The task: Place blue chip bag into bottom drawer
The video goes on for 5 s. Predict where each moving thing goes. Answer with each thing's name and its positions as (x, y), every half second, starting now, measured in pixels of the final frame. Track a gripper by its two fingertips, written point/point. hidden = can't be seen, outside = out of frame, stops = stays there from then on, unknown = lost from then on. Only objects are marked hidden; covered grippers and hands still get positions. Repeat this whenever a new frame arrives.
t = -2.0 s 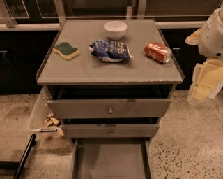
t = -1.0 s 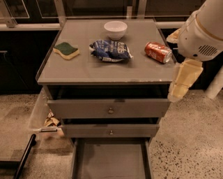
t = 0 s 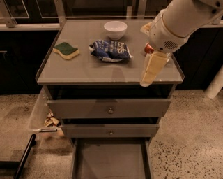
robot gripper: (144, 84)/(141, 30) (136, 80)/(135, 27) (127, 75)/(129, 24) (120, 72)/(125, 26) (115, 71)/(123, 30) (112, 68)/(121, 31) (109, 65)/(118, 30) (107, 62)/(115, 34) (106, 60)/(112, 37) (105, 57)/(111, 40) (106, 53)/(112, 40)

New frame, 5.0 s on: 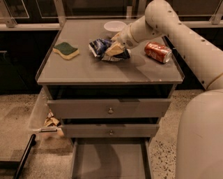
blue chip bag: (109, 50) (109, 50) (111, 51) (117, 52) (125, 56) (130, 61) (132, 66) (135, 79) (135, 96) (135, 113) (134, 125)
robot gripper: (106, 53)/(112, 40) (106, 53)/(111, 39) (109, 53)/(114, 40) (117, 55)/(121, 40) (125, 59)/(129, 43) (130, 65)/(134, 47) (132, 70)/(136, 52) (134, 83)/(138, 66) (134, 100)/(139, 84) (134, 117)/(139, 102) (134, 129)/(139, 115)

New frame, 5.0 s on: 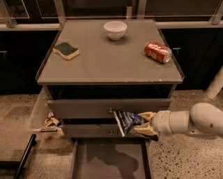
blue chip bag: (134, 125) (135, 135) (137, 143) (136, 143) (135, 144) (131, 149) (126, 155) (123, 156) (122, 155) stops
robot gripper: (134, 129)/(139, 115) (135, 140)/(139, 127) (137, 148)/(140, 135) (136, 148)/(139, 135) (135, 149)/(138, 136) (131, 153)/(134, 142) (125, 159)/(129, 148) (123, 160)/(126, 150) (121, 160)/(124, 150) stops

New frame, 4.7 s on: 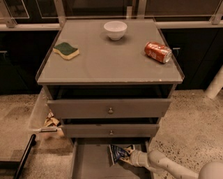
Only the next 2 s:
blue chip bag: (122, 154) (121, 156) (121, 158) stops
robot gripper: (120, 159)/(124, 149) (119, 161)/(124, 150) (120, 167)/(125, 147) (123, 174)/(129, 143) (128, 178)/(134, 143)

